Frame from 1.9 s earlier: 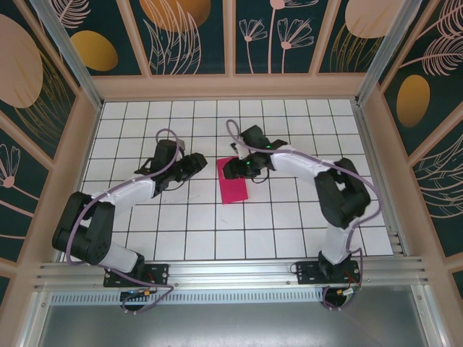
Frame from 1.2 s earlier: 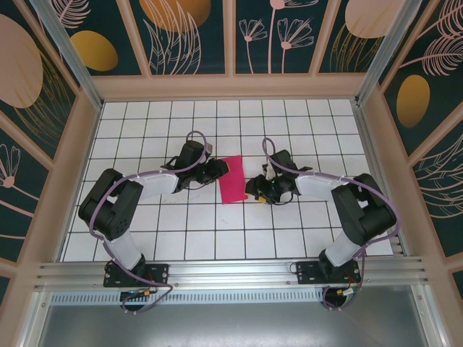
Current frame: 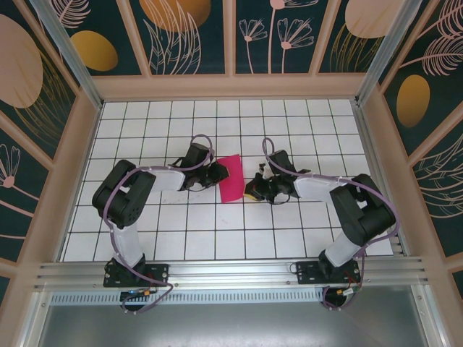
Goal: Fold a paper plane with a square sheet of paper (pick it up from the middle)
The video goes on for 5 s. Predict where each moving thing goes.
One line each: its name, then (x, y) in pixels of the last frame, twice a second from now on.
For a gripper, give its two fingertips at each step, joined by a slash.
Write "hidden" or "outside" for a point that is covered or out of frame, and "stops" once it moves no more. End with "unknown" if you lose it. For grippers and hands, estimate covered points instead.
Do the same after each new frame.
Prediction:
robot's left gripper: (225, 177)/(228, 175) (224, 178)/(227, 176) (220, 164)/(223, 163) (220, 171)/(221, 170) (220, 171)/(221, 170) (220, 171)/(221, 170) (216, 164)/(218, 164) (218, 168)/(218, 167) stops
robot's right gripper: (244, 194)/(245, 194) (236, 179)/(236, 180) (233, 183)/(234, 183) (229, 179)/(230, 180) (227, 179)/(227, 179) stops

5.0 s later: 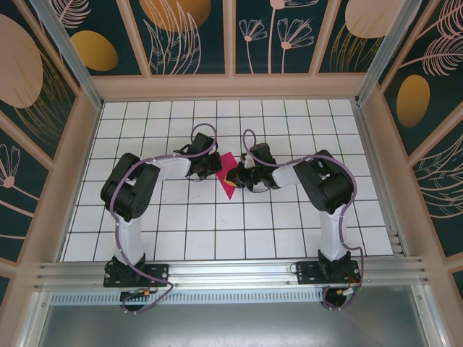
robot's left gripper: (218, 168)/(219, 168) (209, 159)/(212, 158) (210, 162)/(211, 161) (222, 171)/(223, 171) (220, 174)/(221, 174) (222, 176)/(223, 176) (220, 180)/(221, 179) (220, 180)/(220, 179) (220, 179)/(220, 179) (223, 173)/(224, 172) (226, 182)/(226, 182)
robot's right gripper: (225, 180)/(225, 180) (222, 178)/(225, 180) (224, 179)/(225, 180) (225, 180)/(226, 180) (225, 180)/(226, 180) (225, 180)/(226, 180) (225, 180)/(226, 180) (228, 178)/(228, 178) (232, 190)/(232, 190) stops

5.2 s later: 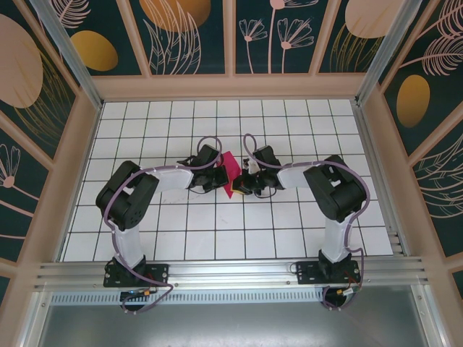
robot's right gripper: (232, 189)/(232, 189) (229, 197)/(229, 197) (228, 192)/(229, 192) (228, 193)/(228, 193) (233, 173)/(233, 173) (235, 175)/(235, 175) (232, 176)/(233, 176) (240, 166)/(240, 166) (231, 169)/(231, 169) (239, 164)/(239, 164) (237, 161)/(237, 161)

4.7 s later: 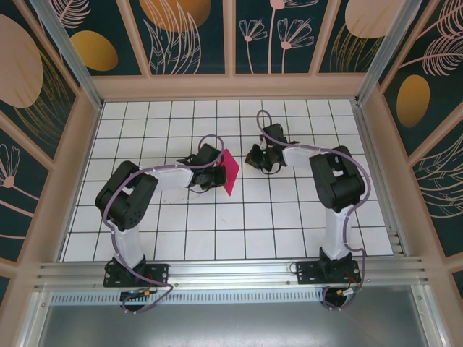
pink folded paper: (226, 170) (226, 170) (232, 173) (238, 176) (244, 178) stops
robot's left gripper: (223, 181)/(223, 181) (223, 177)/(224, 177) (222, 180)/(224, 180) (240, 198)/(240, 198) (236, 199)/(236, 198) (236, 198)/(236, 198) (236, 199)/(237, 198) (236, 200)/(237, 200) (235, 200)/(236, 200) (236, 199)/(236, 199) (240, 184)/(240, 184)
robot's right gripper: (247, 162)/(247, 162) (232, 164)/(232, 164) (242, 172)/(242, 172) (251, 179)/(251, 179) (253, 177)/(253, 178) (244, 188)/(244, 188) (242, 195)/(242, 195) (242, 195)/(242, 195) (246, 190)/(246, 190) (255, 178)/(255, 178) (256, 174)/(260, 177)

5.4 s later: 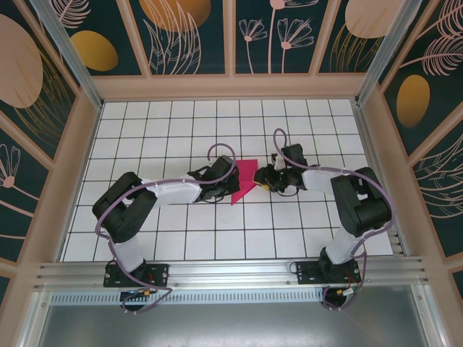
pink folded paper: (244, 178) (243, 178) (244, 177) (250, 171) (250, 170) (250, 170) (251, 171) (253, 175) (253, 178) stops
robot's left gripper: (235, 185)/(235, 185) (234, 184)/(234, 184) (229, 181)/(233, 180) (221, 177)/(236, 180) (231, 174)/(243, 182) (236, 179)/(244, 186) (242, 181)/(243, 182) (245, 184)/(245, 185) stops
robot's right gripper: (253, 180)/(259, 183) (250, 182)/(254, 185) (250, 182)/(250, 182) (250, 173)/(250, 173) (250, 171)/(250, 171) (250, 172)/(250, 172) (250, 168)/(253, 173) (258, 167)/(264, 172) (255, 176)/(261, 181) (249, 176)/(255, 180) (248, 177)/(254, 181)

